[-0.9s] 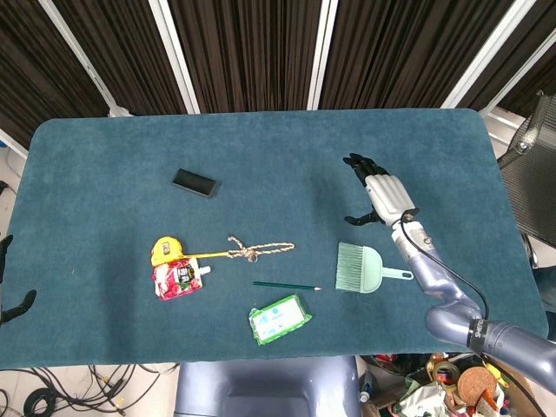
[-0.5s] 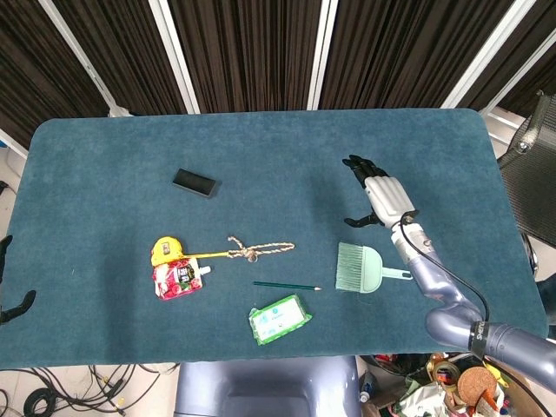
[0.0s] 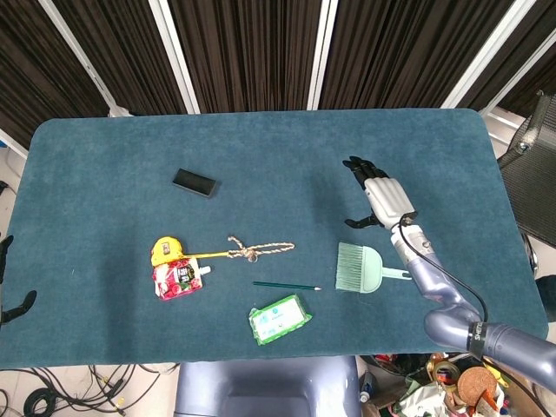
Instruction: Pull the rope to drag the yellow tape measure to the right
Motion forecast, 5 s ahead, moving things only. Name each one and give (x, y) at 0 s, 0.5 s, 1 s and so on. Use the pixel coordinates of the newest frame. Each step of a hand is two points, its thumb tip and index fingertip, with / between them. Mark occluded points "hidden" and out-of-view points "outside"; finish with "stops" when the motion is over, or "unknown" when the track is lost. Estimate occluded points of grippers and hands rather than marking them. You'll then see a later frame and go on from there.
yellow tape measure: (168, 251) (168, 251) (168, 251) (168, 251) (168, 251) (168, 251) (168, 251) (168, 251) (170, 251) (198, 243) (267, 234)
knotted beige rope: (256, 249) (256, 249) (256, 249) (256, 249) (256, 249) (256, 249) (256, 250) (256, 250) (259, 248) (286, 230) (353, 205)
red and white spouted pouch: (178, 278) (178, 278) (178, 278) (178, 278) (178, 278) (178, 278) (178, 278) (178, 278) (179, 278) (189, 282) (189, 282)
right robot hand: (346, 222)/(343, 162) (344, 231)/(339, 172) (318, 244)/(311, 204) (296, 253)/(290, 228) (292, 253)/(288, 235) (290, 252)/(288, 240) (290, 251)/(289, 245) (289, 250)/(289, 246) (293, 247)/(293, 243) (321, 227)/(321, 222) (388, 198)/(390, 192)

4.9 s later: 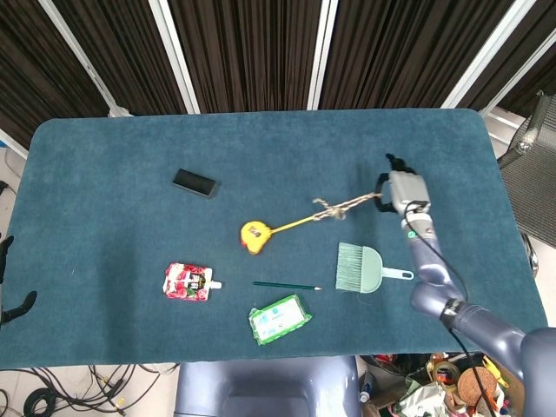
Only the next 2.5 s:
yellow tape measure: (256, 235) (335, 222) (381, 218) stops
knotted beige rope: (341, 207) (427, 197) (476, 201) (431, 194) (400, 208) (407, 205)
right robot hand: (376, 199)/(378, 193) (464, 192)/(467, 186) (513, 194)/(517, 189) (436, 192)/(438, 187) (391, 215)/(392, 162) (427, 256)/(434, 200)

